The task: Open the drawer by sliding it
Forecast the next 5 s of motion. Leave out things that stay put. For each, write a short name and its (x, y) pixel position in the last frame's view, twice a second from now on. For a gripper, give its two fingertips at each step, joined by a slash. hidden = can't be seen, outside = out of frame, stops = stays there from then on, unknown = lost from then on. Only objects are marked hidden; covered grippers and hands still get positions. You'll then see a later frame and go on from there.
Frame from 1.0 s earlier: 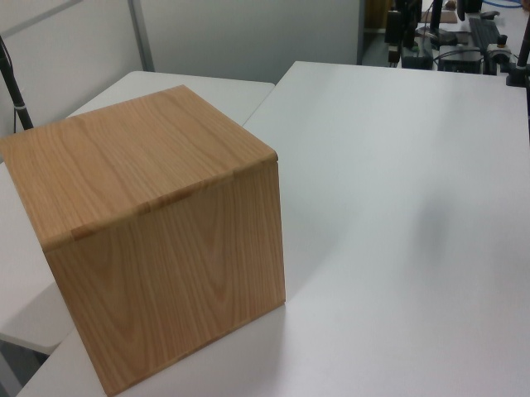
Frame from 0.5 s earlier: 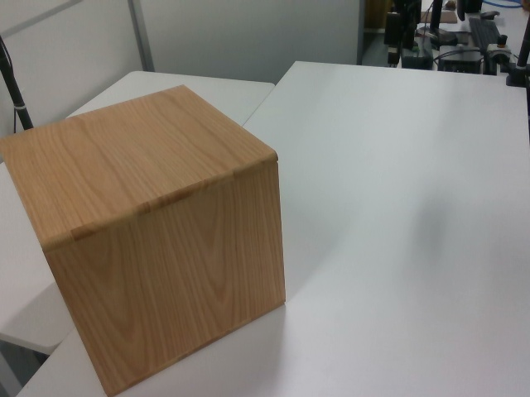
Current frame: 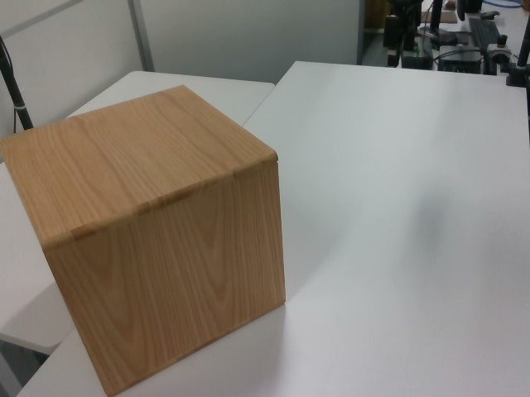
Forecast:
gripper: (407, 52)/(393, 66) (384, 78)/(364, 90) (320, 101)/(292, 101) (281, 133)/(249, 123) (254, 150)/(223, 135) (239, 145)/(222, 136) (239, 145)/(223, 136) (256, 143)/(228, 127) (253, 145)/(234, 135) (249, 145)/(237, 140) (244, 143)/(239, 140)

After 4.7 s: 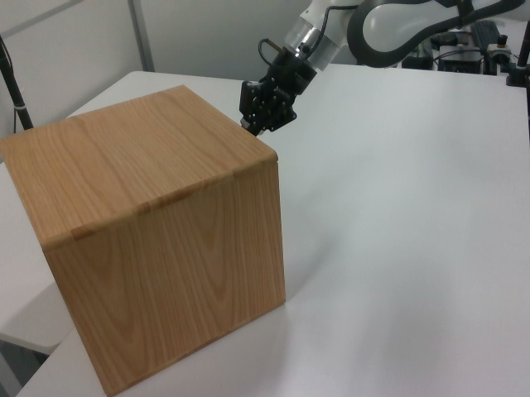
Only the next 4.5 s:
wooden drawer: hidden (190, 175) (231, 159) (280, 143) (298, 136) stops
gripper: (244, 143)/(239, 140) (247, 141)/(242, 139) (286, 127)/(281, 125) (326, 109)/(321, 108) (358, 91)/(340, 88) (407, 47)/(386, 51) (415, 44)/(402, 57) (409, 48)/(398, 62) stops

